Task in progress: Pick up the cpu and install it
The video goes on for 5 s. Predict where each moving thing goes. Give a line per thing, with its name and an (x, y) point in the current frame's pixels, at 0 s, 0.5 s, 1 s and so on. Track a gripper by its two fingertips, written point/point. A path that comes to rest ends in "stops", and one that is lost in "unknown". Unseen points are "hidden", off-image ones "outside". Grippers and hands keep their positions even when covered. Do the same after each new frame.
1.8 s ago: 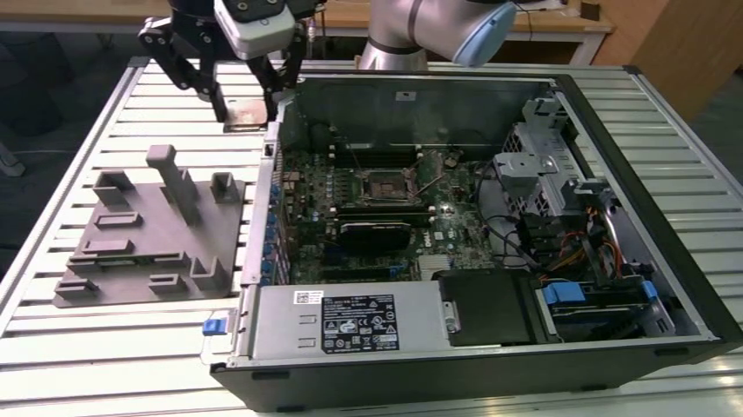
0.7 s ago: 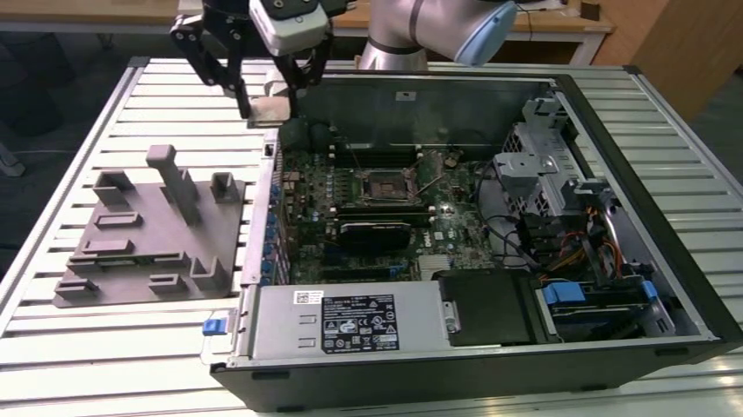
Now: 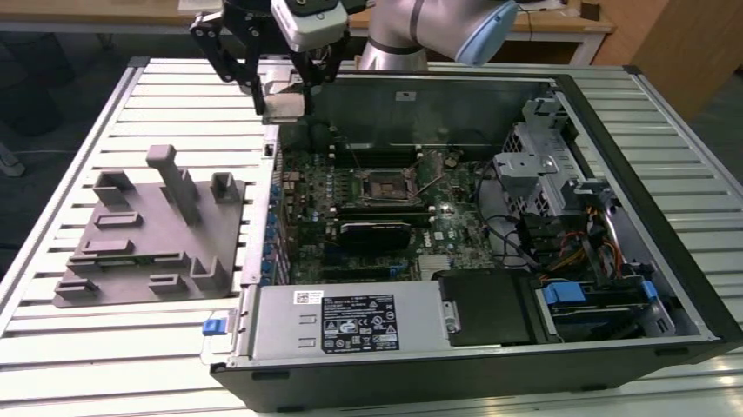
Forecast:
silver square CPU: (283, 108) (294, 106) (305, 103) (317, 102) (329, 101) (341, 100) (352, 100) (363, 101) (371, 101) stops
gripper: (306, 120)/(266, 120) (316, 117)/(276, 117) (326, 115)/(287, 115) (337, 113)/(298, 113) (348, 112)/(310, 111) (360, 112)/(322, 111) (371, 112)/(333, 112) (381, 113)/(344, 112) (389, 113)/(352, 112) stops

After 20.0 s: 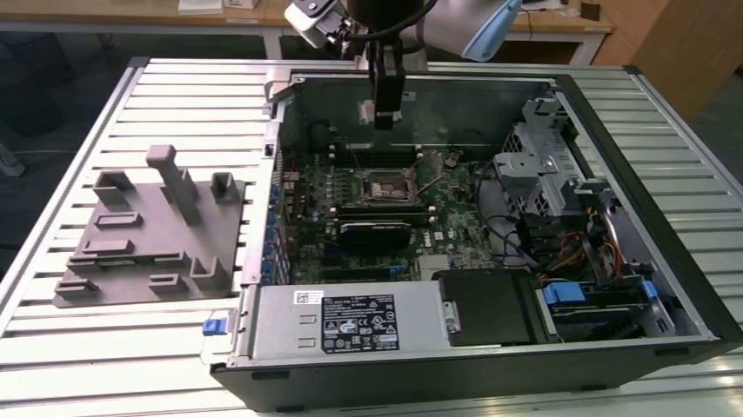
silver square CPU: (378, 112) (378, 114) (378, 115) (378, 116) (378, 117) (378, 119) (378, 120) (378, 123) (378, 126) stops
gripper: (382, 135)/(379, 112) (382, 136)/(379, 113) (382, 137)/(379, 114) (382, 138)/(379, 114) (382, 138)/(379, 115) (381, 139)/(378, 116) (381, 141)/(378, 118) (381, 145)/(378, 122) (381, 149)/(378, 126) stops

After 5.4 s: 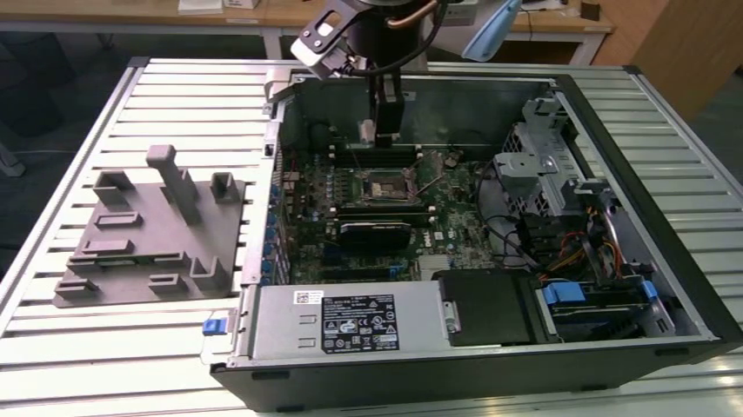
silver square CPU: (378, 132) (378, 133) (378, 135) (378, 137) (378, 138) (378, 140) (378, 141) (378, 143) stops
gripper: (382, 153)/(377, 130) (381, 155)/(377, 132) (381, 156)/(377, 133) (381, 158)/(377, 135) (381, 159)/(377, 136) (381, 160)/(377, 137) (381, 161)/(377, 139) (381, 163)/(376, 140) stops

